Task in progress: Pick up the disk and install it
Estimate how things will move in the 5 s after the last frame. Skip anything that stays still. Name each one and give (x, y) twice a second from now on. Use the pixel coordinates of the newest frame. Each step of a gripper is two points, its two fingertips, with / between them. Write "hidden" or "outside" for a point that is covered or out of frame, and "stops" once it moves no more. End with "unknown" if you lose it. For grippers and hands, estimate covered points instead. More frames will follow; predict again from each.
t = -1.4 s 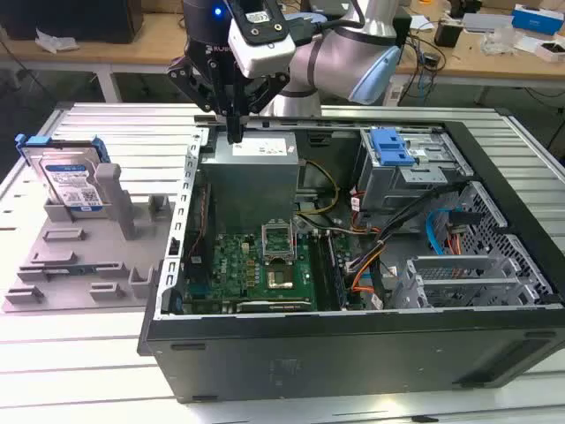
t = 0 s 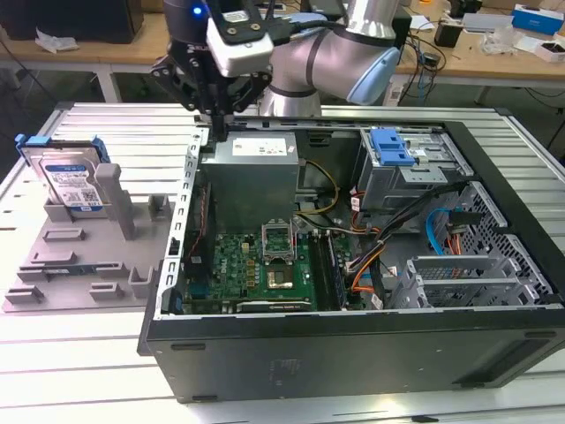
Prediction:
gripper: (217, 137)/(216, 137) (194, 135)/(193, 135) (171, 133)/(171, 133) (151, 130)/(150, 130) (136, 127)/(135, 127) (121, 124)/(121, 124) (106, 120)/(105, 120) (86, 117)/(85, 117) (80, 116)/(79, 116) stops

